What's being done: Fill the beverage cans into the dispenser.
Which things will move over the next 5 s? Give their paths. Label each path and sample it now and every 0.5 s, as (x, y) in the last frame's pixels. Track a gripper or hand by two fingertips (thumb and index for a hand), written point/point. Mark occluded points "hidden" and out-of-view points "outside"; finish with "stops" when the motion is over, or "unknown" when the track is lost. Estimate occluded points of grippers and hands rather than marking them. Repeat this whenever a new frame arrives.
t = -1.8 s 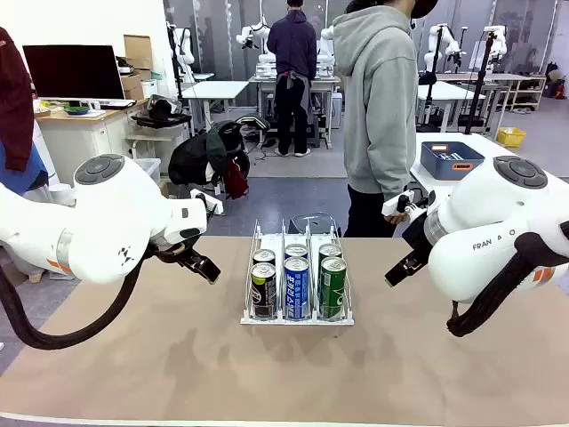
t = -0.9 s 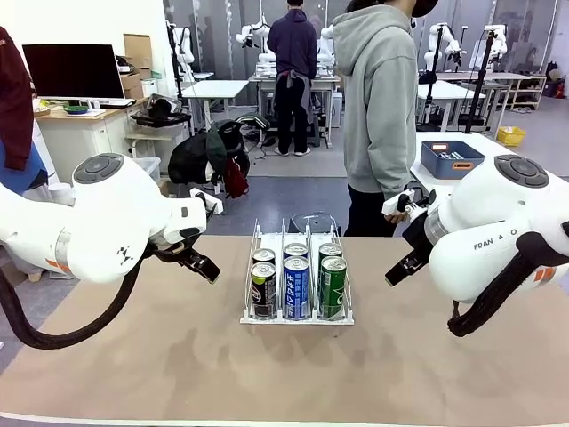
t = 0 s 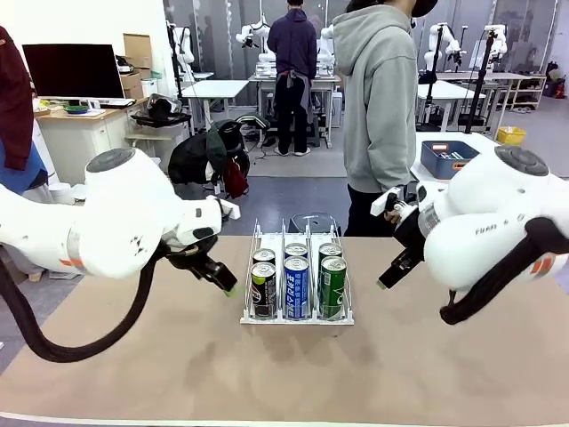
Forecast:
robot's left gripper: (230, 292)/(203, 275) (218, 264)/(206, 252) (180, 217)/(174, 205) (182, 220)/(175, 208) (182, 177)/(174, 163) (180, 129)/(167, 109) (168, 122)/(157, 99) (166, 120)/(155, 98) (166, 120)/(155, 97) (166, 121)/(156, 98) (166, 107)/(158, 87)
robot's right gripper: (403, 261)/(380, 283) (390, 242)/(379, 266) (434, 193)/(424, 214) (441, 188)/(430, 209) (450, 150)/(440, 171) (477, 97)/(466, 118) (498, 75)/(486, 94) (498, 75)/(486, 94) (498, 75)/(486, 94) (498, 75)/(486, 94) (504, 73)/(496, 93)

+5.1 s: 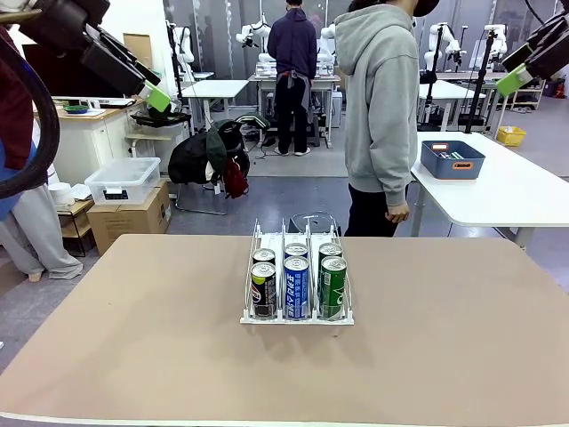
blue plastic bin with orange base: (452, 160) (452, 160) (452, 160) (452, 160) (452, 160) (452, 160) (452, 137) (449, 120) (430, 123) (395, 135) (321, 146)
hand on the left: (406, 219)/(399, 222) (406, 219)/(399, 222) (406, 219)/(399, 222) (405, 220)/(398, 222) (432, 179)/(428, 187) (468, 164)/(471, 169) (467, 137)/(471, 144) (456, 116)/(460, 124) (406, 113)/(409, 124) (353, 122)/(355, 135) (274, 128)/(272, 144)
hand on the right: outside outside outside outside outside outside outside (434, 101)/(441, 102) (444, 105)/(452, 108) (424, 116)/(437, 117) (363, 127)/(373, 134)

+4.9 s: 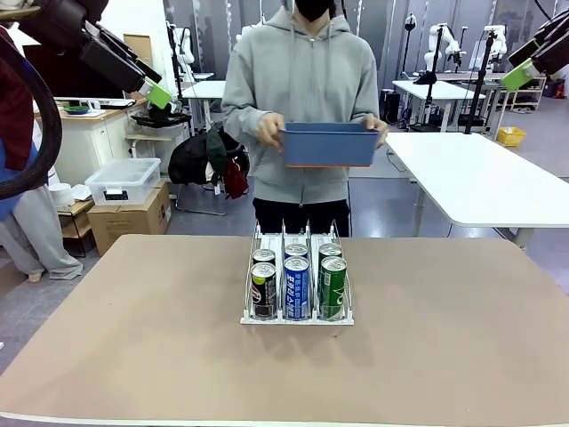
blue beverage can: hidden hidden (275, 149) (277, 151) (283, 153) (285, 153) (286, 119) (236, 85) (199, 101) (183, 124) (185, 134)
blue plastic bin with orange base: (329, 145) (287, 149) (280, 154) (280, 158) (287, 160) (289, 161) (296, 158) (296, 150) (299, 148) (304, 149) (308, 153)
hand on the left: (283, 127)/(281, 143) (241, 132)/(235, 145) (233, 140)/(226, 150) (232, 143)/(224, 153) (242, 136)/(231, 143) (276, 138)/(270, 144) (282, 111)/(292, 123) (233, 89)/(249, 97) (203, 97)/(194, 111) (193, 111)/(165, 132) (195, 120)/(171, 144)
hand on the right: (370, 126)/(380, 133) (338, 128)/(342, 141) (331, 133)/(337, 145) (332, 136)/(339, 149) (334, 138)/(344, 158) (335, 135)/(346, 159) (342, 135)/(354, 159) (343, 130)/(352, 157) (341, 127)/(353, 153) (344, 127)/(358, 151) (349, 130)/(363, 154)

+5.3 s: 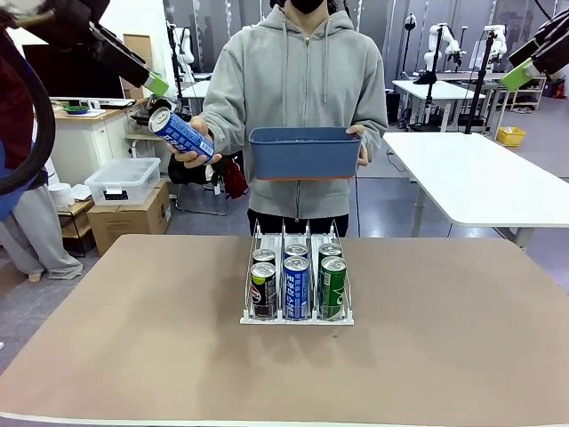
blue beverage can: (182, 135) (184, 136) (180, 132) (179, 130) stops
hand on the left: (192, 120)/(169, 146) (193, 121)/(172, 147) (189, 118)/(168, 144) (187, 117)/(166, 142) (187, 117)/(164, 143) (186, 117)/(164, 143) stops
robot's left gripper: (163, 91)/(143, 68) (170, 115)/(149, 90) (172, 128)/(154, 102) (173, 135)/(155, 110) (176, 135)/(158, 112) (173, 128)/(170, 125) (173, 132)/(162, 118) stops

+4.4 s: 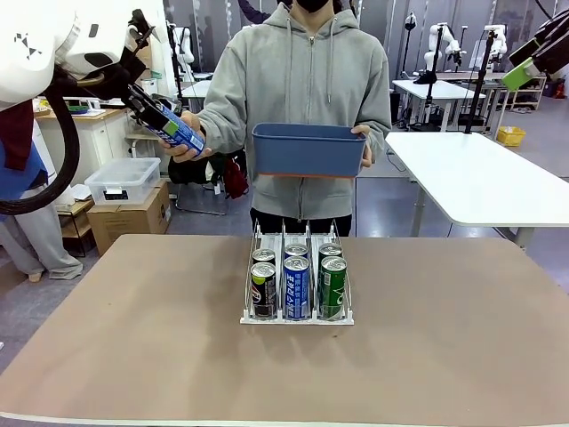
blue beverage can: (175, 128) (175, 128) (175, 129) (174, 131) (174, 131) (174, 131) (174, 131) (174, 138) (169, 153) (164, 156) (163, 160)
blue plastic bin with orange base: (309, 150) (307, 150) (306, 150) (299, 147) (288, 147) (293, 144) (302, 147) (304, 149) stops
hand on the left: (183, 114)/(162, 141) (183, 114)/(162, 141) (183, 115)/(162, 141) (196, 101)/(164, 167) (230, 123)/(234, 162) (238, 117)/(240, 161) (251, 124)/(249, 164) (255, 125)/(252, 165) stops
hand on the right: (351, 130)/(364, 156) (350, 130)/(362, 155) (349, 129)/(361, 154) (342, 126)/(354, 152) (331, 125)/(343, 150) (340, 121)/(349, 148) (352, 123)/(358, 149) (357, 126)/(360, 153) stops
robot's left gripper: (173, 130)/(162, 116) (173, 130)/(162, 116) (173, 130)/(162, 116) (173, 131)/(162, 116) (173, 131)/(162, 116) (173, 131)/(162, 116) (173, 131)/(162, 116) (173, 137)/(162, 123) (171, 149)/(159, 136) (166, 154)/(153, 141) (165, 156)/(153, 141)

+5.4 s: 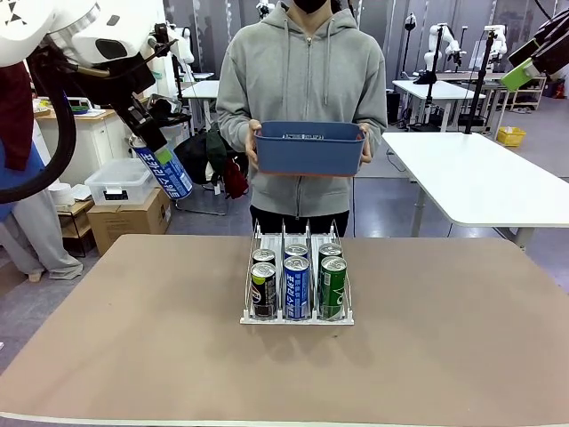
blue beverage can: (162, 165) (166, 173) (191, 193) (239, 242) (254, 256) (268, 269) (284, 284) (295, 291) stops
robot's left gripper: (165, 159)/(153, 145) (171, 165)/(157, 152) (199, 186)/(180, 174) (245, 231)/(226, 216) (267, 254)/(250, 237) (268, 256)/(250, 240) (297, 277)/(277, 261) (313, 295)/(292, 278) (307, 281)/(286, 265) (307, 281)/(285, 265) (303, 286)/(283, 270)

